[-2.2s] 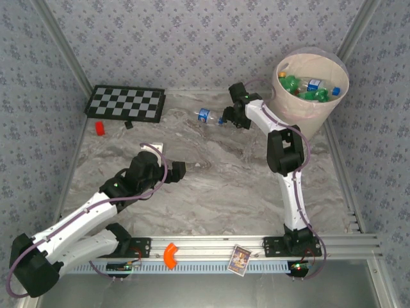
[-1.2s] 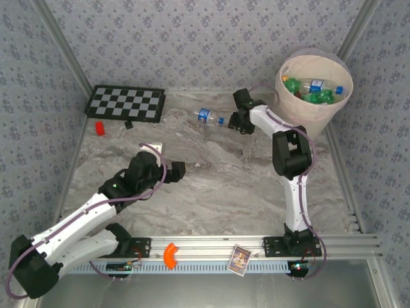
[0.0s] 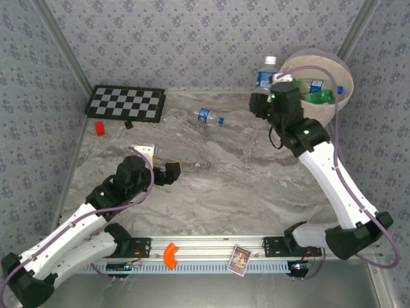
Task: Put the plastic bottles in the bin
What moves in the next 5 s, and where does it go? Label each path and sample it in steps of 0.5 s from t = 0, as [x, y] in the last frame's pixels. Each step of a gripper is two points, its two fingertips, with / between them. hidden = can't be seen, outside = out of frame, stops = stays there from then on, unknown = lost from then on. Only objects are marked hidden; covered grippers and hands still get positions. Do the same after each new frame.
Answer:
clear bottle with white cap: [266, 81] [308, 70] [329, 66] [327, 66] hidden [309, 75] [309, 75] [308, 75] [307, 75] [307, 75] hidden
robot's right gripper: [257, 96]/[271, 98] [300, 81]/[310, 90] [314, 72]/[319, 84] [316, 61]/[316, 74] [312, 53]/[313, 77] [315, 46]/[321, 70] [312, 41]/[323, 62] [308, 34]/[323, 51] [288, 49]/[304, 64] [289, 52]/[304, 67] [272, 66]/[292, 78]

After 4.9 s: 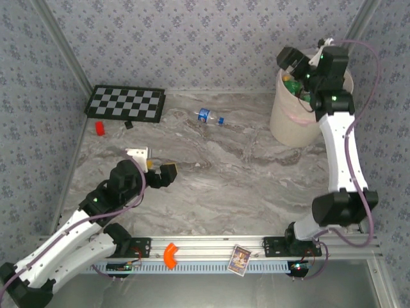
clear bottle with blue cap: [208, 116] [208, 116] [208, 116] [208, 116] [205, 117] [203, 119] [199, 123] [195, 128] [196, 132] [195, 136] [194, 136]
robot's left gripper: [152, 163]/[174, 164] [159, 164]/[181, 162] [165, 147]/[185, 139] [186, 126]/[201, 114] [191, 118]/[205, 106] [193, 122]/[205, 112] [192, 126]/[201, 119] [189, 131]/[198, 126] [195, 130]/[205, 125] [194, 133]/[204, 128] [189, 133]/[201, 128]
robot's right gripper: [284, 54]/[303, 67] [236, 114]/[257, 117] [232, 141]/[254, 139] [238, 147]/[260, 145] [239, 145]/[260, 145] [239, 145]/[261, 145] [240, 144]/[261, 144] [236, 147]/[256, 147] [220, 151]/[233, 150] [198, 149]/[206, 148] [193, 151]/[198, 150]

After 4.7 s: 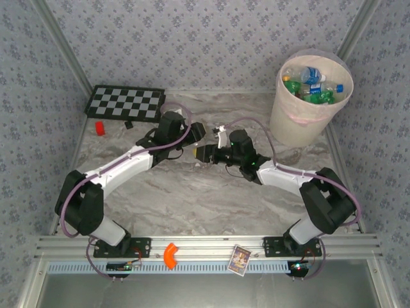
clear bottle with blue cap: [194, 137] [194, 136] [229, 115] [288, 79] [330, 68] [311, 82] [300, 90] hidden [297, 92] stops
robot's left gripper: [192, 134]/[202, 129] [187, 133]/[203, 126] [158, 127]/[177, 121] [154, 143]/[173, 137] [151, 145]/[170, 140] [149, 147]/[168, 142] [149, 147]/[168, 142] [149, 148]/[168, 143] [138, 154]/[161, 148] [131, 161]/[154, 154] [103, 160]/[126, 154]
robot's right gripper: [194, 151]/[200, 150] [194, 151]/[200, 150] [223, 133]/[228, 133] [279, 96]/[285, 99] [311, 81]/[316, 87] [316, 71]/[325, 91] [305, 65]/[319, 86] [292, 67]/[311, 84] [267, 117]/[291, 122] [267, 156]/[291, 157] [277, 150]/[300, 153]

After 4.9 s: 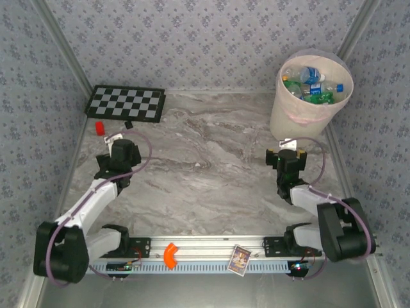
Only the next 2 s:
robot's left gripper: [105, 157]/[129, 150] [110, 155]/[132, 151] [111, 149]/[134, 146] [117, 150]/[139, 148] [117, 150]/[139, 148]

